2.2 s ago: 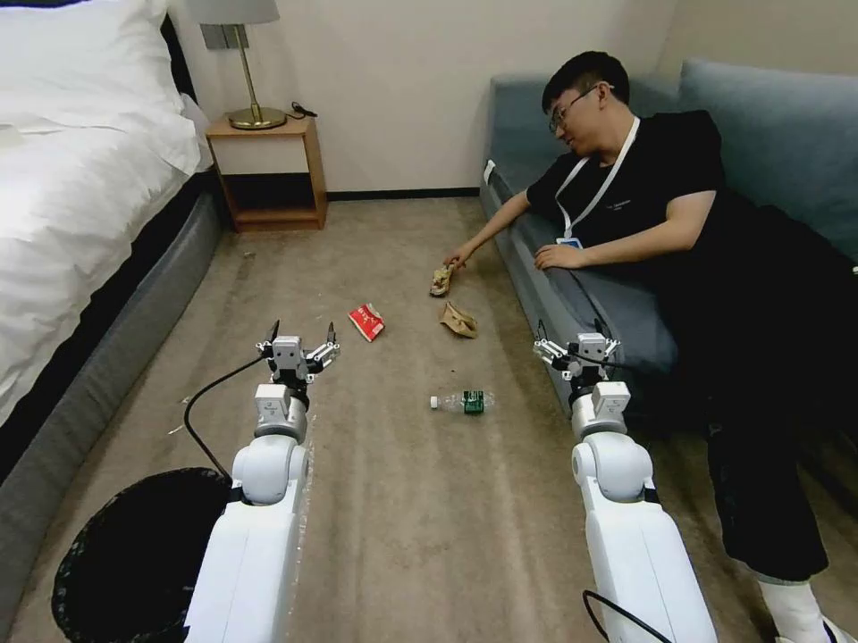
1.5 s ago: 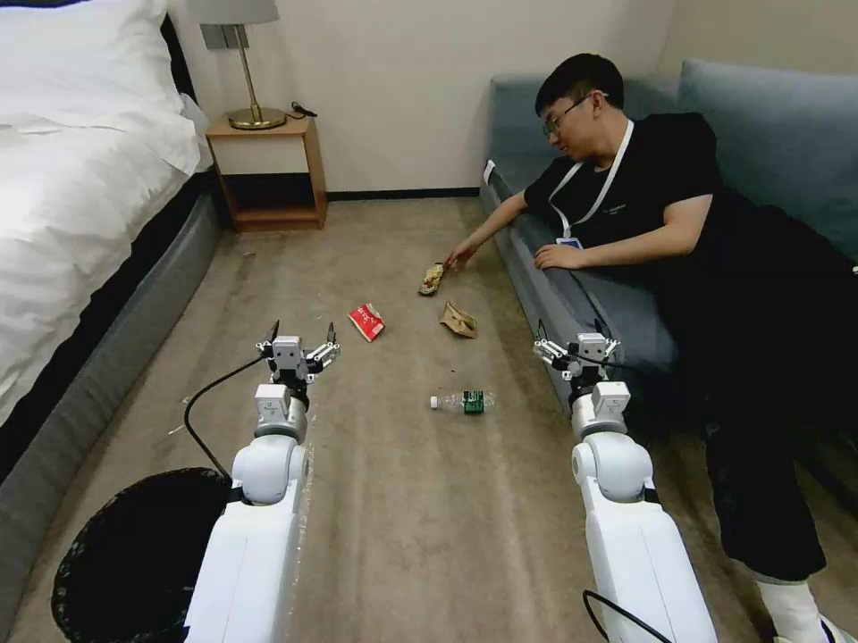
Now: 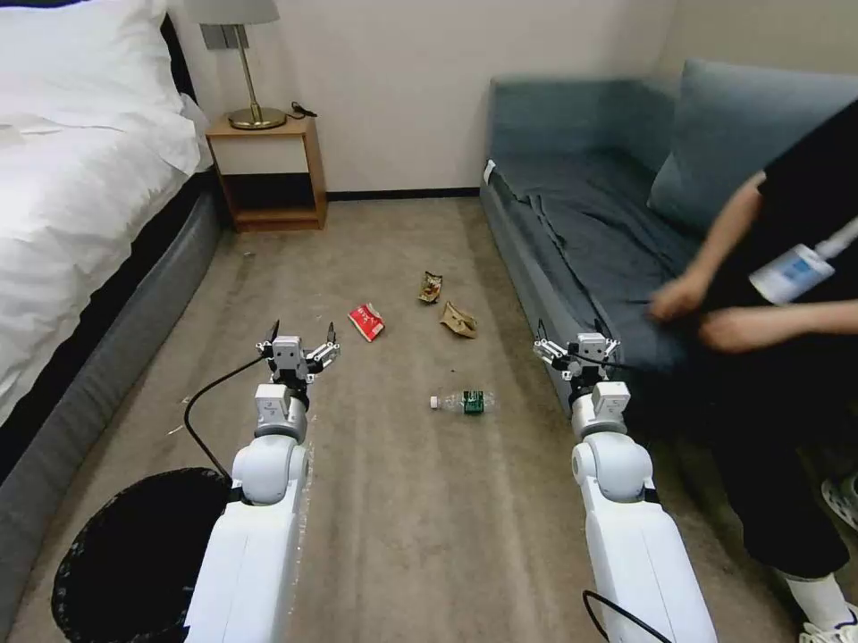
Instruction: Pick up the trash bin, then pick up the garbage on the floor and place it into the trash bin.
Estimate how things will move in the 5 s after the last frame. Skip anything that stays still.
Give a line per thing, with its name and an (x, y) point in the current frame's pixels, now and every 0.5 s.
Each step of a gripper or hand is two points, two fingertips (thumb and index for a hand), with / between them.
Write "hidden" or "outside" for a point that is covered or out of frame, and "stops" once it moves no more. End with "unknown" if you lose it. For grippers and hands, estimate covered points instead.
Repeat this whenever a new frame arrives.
hand on the left: (658, 300)/(652, 315) (753, 321)/(737, 343) (849, 342)/(822, 371) (853, 333)/(839, 356) (834, 319)/(852, 338) (796, 313)/(835, 337) (774, 313)/(816, 338) stops
hand on the right: (711, 316)/(698, 332) (771, 332)/(752, 352) (831, 347)/(806, 371) outside outside outside outside outside outside outside outside
robot's left gripper: (278, 327)/(332, 328) (278, 327)/(332, 328) (256, 301)/(312, 300) (222, 242)/(285, 236) (210, 212)/(281, 210) (171, 238)/(243, 240) (125, 278)/(198, 289) (94, 312)/(168, 327) (54, 394)/(130, 411) (2, 492)/(76, 505) (45, 531)/(108, 545)
robot's right gripper: (594, 321)/(540, 322) (594, 321)/(540, 322) (609, 323)/(554, 322) (682, 329)/(623, 317) (712, 329)/(652, 312) (695, 317)/(637, 301) (650, 332)/(596, 320) (647, 343)/(593, 332) (650, 345)/(598, 333) (639, 348)/(588, 337) (631, 357)/(580, 347)

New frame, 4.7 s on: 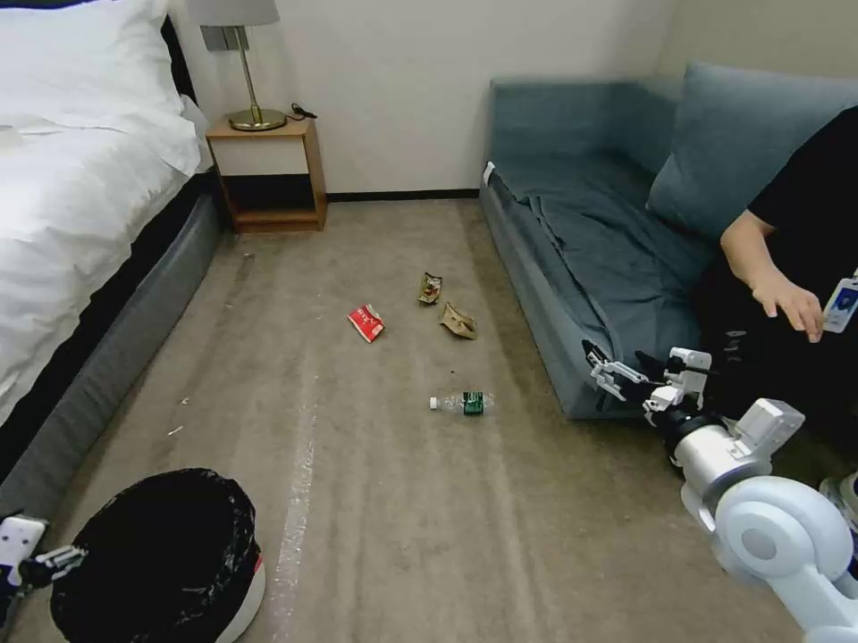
trash bin with black liner: (158, 564) (158, 564) (162, 556) (167, 549) (183, 533) (212, 496) (218, 413) (197, 377) (188, 378) (168, 365) (152, 355)
robot's left gripper: (14, 520)/(84, 533) (44, 532)/(106, 545) (73, 533)/(114, 543) (93, 524)/(110, 528) (113, 509)/(130, 513) (161, 457)/(166, 458) (158, 365)/(162, 366) (123, 320)/(128, 322) (122, 329)/(128, 330) (97, 318)/(103, 320) (67, 299)/(73, 300)
robot's right gripper: (637, 353)/(586, 343) (626, 358)/(575, 348) (614, 361)/(564, 351) (613, 365)/(563, 354) (618, 376)/(568, 365) (624, 384)/(573, 374) (624, 401)/(571, 398) (610, 408)/(558, 408) (598, 402)/(547, 405) (592, 403)/(542, 408) (585, 405)/(536, 412)

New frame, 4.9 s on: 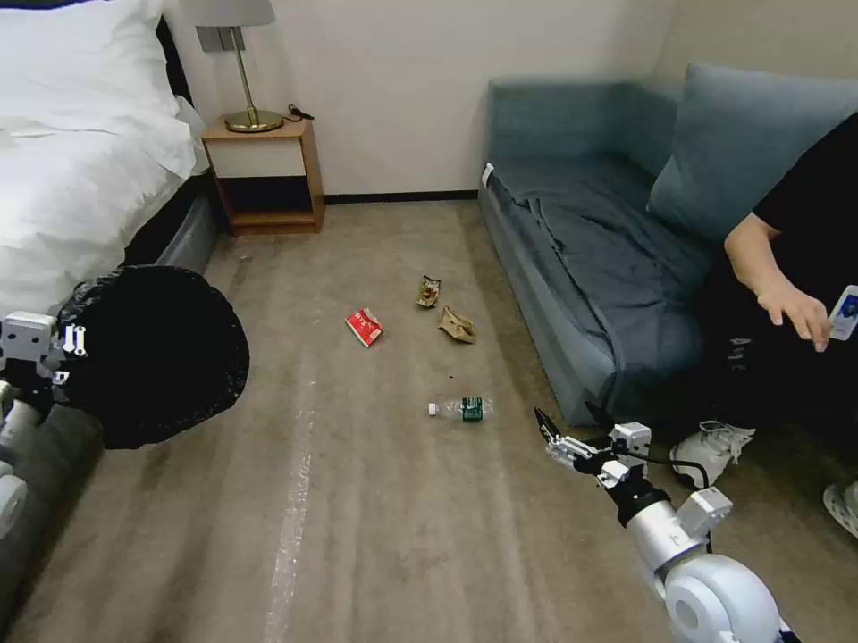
trash bin with black liner: (153, 355) (148, 354) (143, 354) (139, 353) (139, 355) (137, 361) (140, 365) (137, 360) (132, 354) stops
clear plastic bottle with green label: (463, 409) (464, 425) (466, 441) (468, 462) (472, 494) (476, 531) (480, 582) (481, 596) stops
gold snack wrapper: (429, 292) (430, 300) (430, 307) (431, 318) (432, 334) (432, 352) (432, 374) (431, 380) stops
crumpled brown paper bag: (457, 325) (458, 335) (459, 345) (461, 359) (464, 379) (466, 400) (469, 430) (469, 438) stops
hand on the left: (779, 324)/(821, 351) (802, 346)/(834, 364) (824, 369)/(848, 378) (838, 382)/(856, 386) outside outside outside outside outside outside outside
robot's left gripper: (72, 302)/(77, 304) (54, 289)/(60, 290) (45, 292)/(51, 294) (64, 298)/(70, 299) (65, 301)/(71, 303) (64, 308)/(69, 309) (67, 314)/(72, 316) (71, 313)/(76, 314) (63, 299)/(68, 300) (63, 304)/(68, 305) (71, 300)/(76, 301)
robot's right gripper: (586, 404)/(537, 411) (579, 402)/(531, 410) (572, 397)/(524, 407) (566, 396)/(519, 406) (549, 400)/(503, 413) (537, 401)/(493, 413) (533, 402)/(489, 414) (504, 427)/(464, 452) (468, 468)/(437, 503) (473, 503)/(446, 542) (502, 531)/(480, 577)

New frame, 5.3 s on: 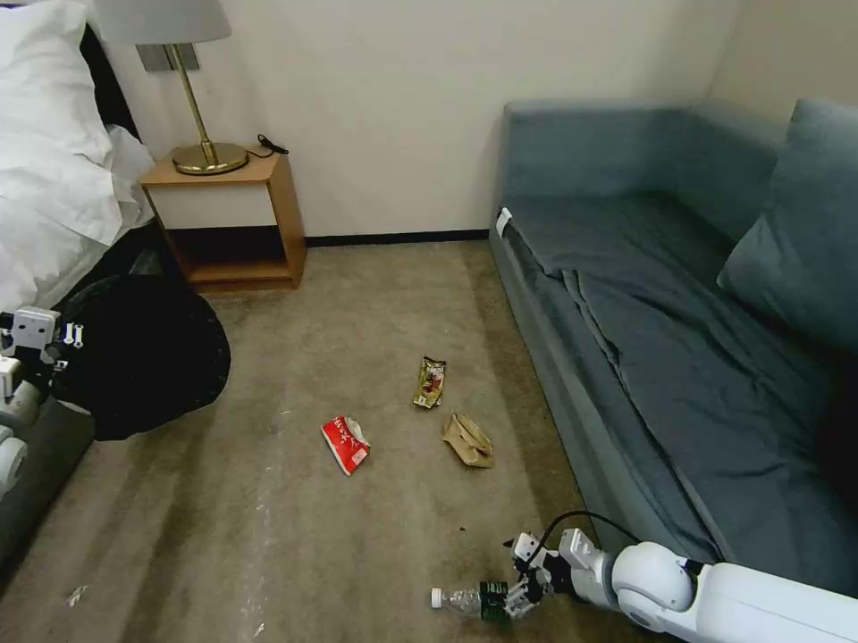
trash bin with black liner: (139, 356) (135, 361) (131, 365) (126, 365) (123, 369) (120, 373) (124, 375) (143, 368) (177, 366) (233, 373) (280, 383)
clear plastic bottle with green label: (481, 600) (481, 600) (481, 600) (481, 601) (479, 602) (474, 600) (472, 601) (474, 568) (480, 472) (462, 376) (403, 328)
robot's left gripper: (72, 305)/(77, 306) (66, 311)/(71, 312) (63, 319)/(68, 320) (55, 316)/(60, 317) (52, 320)/(57, 321) (49, 325)/(54, 326) (49, 329)/(54, 329) (76, 313)/(81, 314) (98, 317)/(102, 317) (204, 337)/(208, 338) (243, 342)/(246, 343)
robot's right gripper: (506, 545)/(486, 594) (497, 565)/(478, 616) (492, 573)/(474, 623) (486, 576)/(467, 626) (483, 581)/(465, 628) (478, 591)/(467, 619) (470, 600)/(464, 615) (466, 574)/(460, 586) (475, 460)/(468, 469) (476, 352)/(467, 359) (407, 317)/(398, 325)

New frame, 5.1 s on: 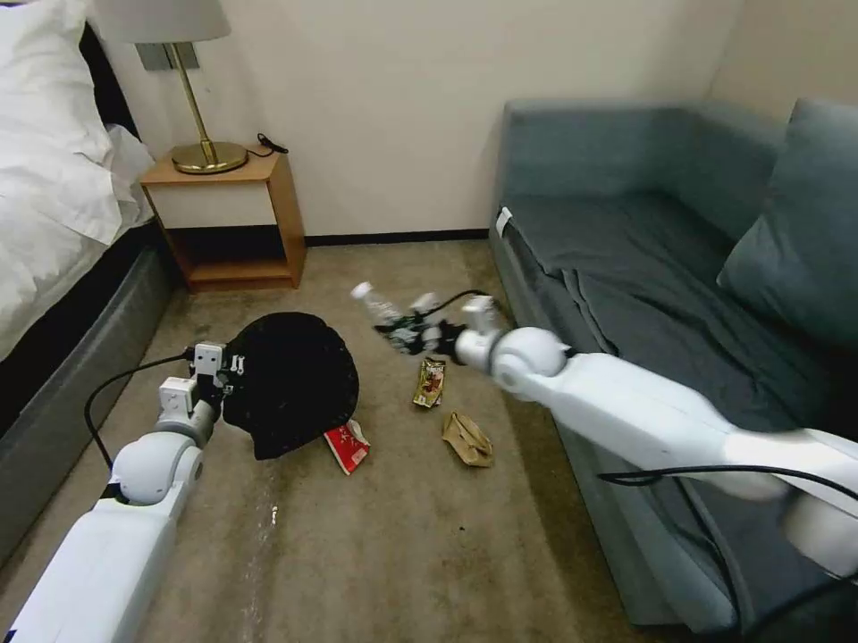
trash bin with black liner: (290, 384) (269, 386) (255, 391) (248, 396) (226, 394) (193, 387) (167, 381) (165, 379) (159, 384) stops
clear plastic bottle with green label: (391, 319) (302, 342) (280, 362) (267, 394) (240, 407) (210, 402) (185, 397) (182, 395) (176, 402) stops
robot's left gripper: (238, 343)/(242, 343) (218, 347)/(221, 347) (199, 352)/(202, 352) (186, 360)/(190, 360) (191, 361)/(195, 361) (130, 340)/(134, 340) (100, 339)/(104, 339) (90, 337)/(94, 337) (85, 344)/(90, 344) (87, 342)/(92, 343) (93, 346)/(98, 346)
robot's right gripper: (386, 321)/(377, 328) (299, 343)/(289, 351) (257, 370)/(247, 379) (290, 368)/(265, 390) (299, 348)/(263, 380) (328, 305)/(283, 326) (412, 316)/(367, 327) (478, 381)/(437, 395) (476, 406)/(436, 421) (474, 409)/(434, 425) (457, 423)/(417, 441)

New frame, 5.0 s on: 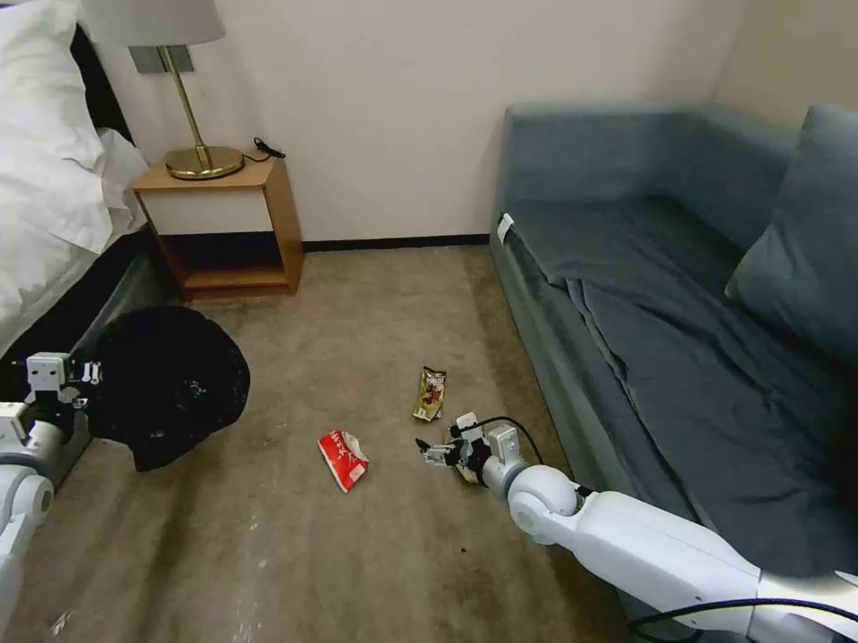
trash bin with black liner: (165, 387) (169, 388) (171, 390) (169, 395) (169, 400) (172, 406) (174, 418) (165, 426) (168, 433) (170, 437) (171, 440)
clear plastic bottle with green label: (182, 405) (188, 403) (190, 404) (188, 409) (188, 415) (190, 419) (193, 431) (184, 440) (186, 446) (187, 450) (188, 453)
gold snack wrapper: (430, 394) (431, 407) (431, 417) (431, 429) (430, 444) (430, 461) stops
crumpled brown paper bag: (469, 457) (471, 474) (472, 488) (473, 502) (474, 520) (477, 540) (476, 544) (476, 544) (476, 544) (479, 540) (482, 535)
robot's left gripper: (93, 346)/(98, 346) (99, 347)/(104, 347) (101, 349)/(106, 349) (98, 354)/(102, 354) (102, 361)/(106, 361) (104, 363)/(109, 363) (112, 374)/(117, 374) (97, 385)/(102, 385) (102, 389)/(107, 390) (106, 394)/(111, 394) (102, 398)/(107, 399)
robot's right gripper: (457, 423)/(417, 441) (459, 424)/(420, 442) (454, 423)/(416, 443) (446, 421)/(408, 442) (440, 418)/(402, 440) (438, 419)/(400, 441) (436, 431)/(398, 457) (429, 477)/(395, 511) (460, 517)/(428, 553) (481, 518)/(450, 553) (492, 517)/(471, 542)

